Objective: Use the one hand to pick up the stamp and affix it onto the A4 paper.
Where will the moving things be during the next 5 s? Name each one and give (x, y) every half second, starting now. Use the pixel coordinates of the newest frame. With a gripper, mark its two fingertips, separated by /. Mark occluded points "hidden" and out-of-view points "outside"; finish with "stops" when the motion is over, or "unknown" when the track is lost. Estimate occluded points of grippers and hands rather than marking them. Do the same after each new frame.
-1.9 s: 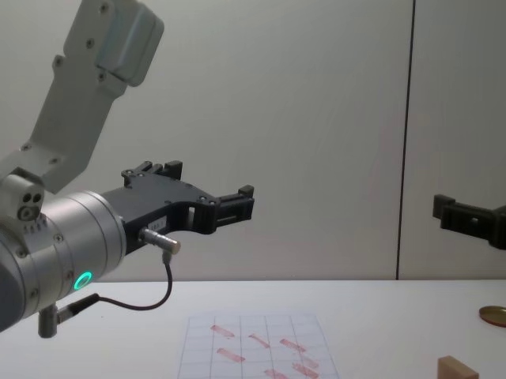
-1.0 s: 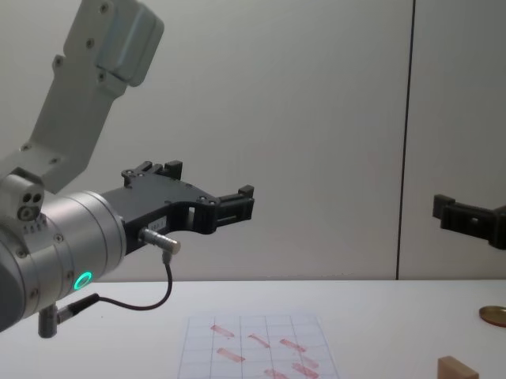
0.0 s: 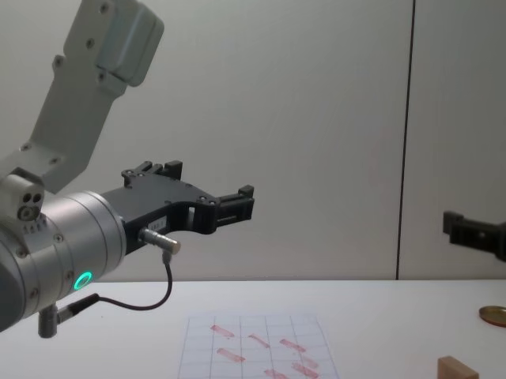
wooden stamp: (457, 373) (457, 373) (457, 373) (457, 373) (457, 373) (461, 373) (461, 369) (447, 319) (395, 288) (340, 301) (310, 326)
robot's right gripper: (445, 224)/outside (434, 268)/(500, 252) (424, 315)/(487, 299) (422, 351)/(482, 334) (433, 371)/(474, 359) outside/(467, 376) (454, 377)/(468, 374) (440, 322)/(454, 319) (388, 284)/(401, 280) (329, 301)/(341, 297) (300, 328)/(311, 324)

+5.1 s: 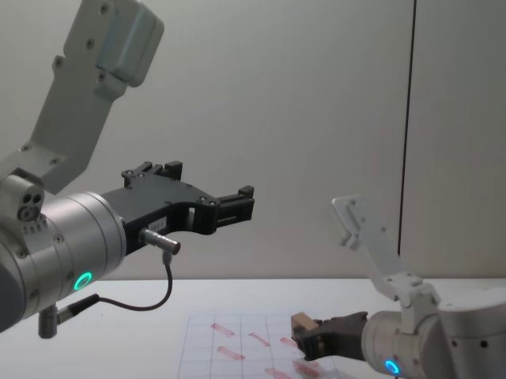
wooden stamp: (305, 332) (294, 350) (285, 357) (286, 360) (289, 359) (291, 332) (293, 272) (333, 260) (384, 260) (440, 302) (470, 348)
robot's right gripper: (297, 333)/(308, 328) (286, 351)/(298, 346) (277, 360)/(289, 356) (280, 368)/(292, 363) (283, 371)/(295, 366) (281, 343)/(293, 340) (279, 271)/(291, 270) (318, 238)/(330, 238) (372, 250)/(385, 250) (432, 301)/(446, 300) (466, 352)/(480, 350)

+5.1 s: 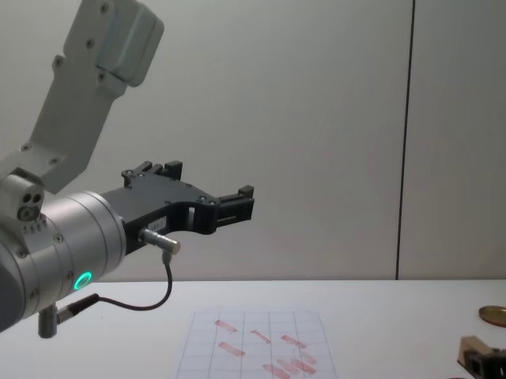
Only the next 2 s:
wooden stamp: (475, 357) (476, 371) (475, 377) stops
robot's right gripper: (468, 359)/(483, 357) (464, 377)/(481, 375) (444, 373)/(489, 368) (448, 340)/outside (471, 312)/outside

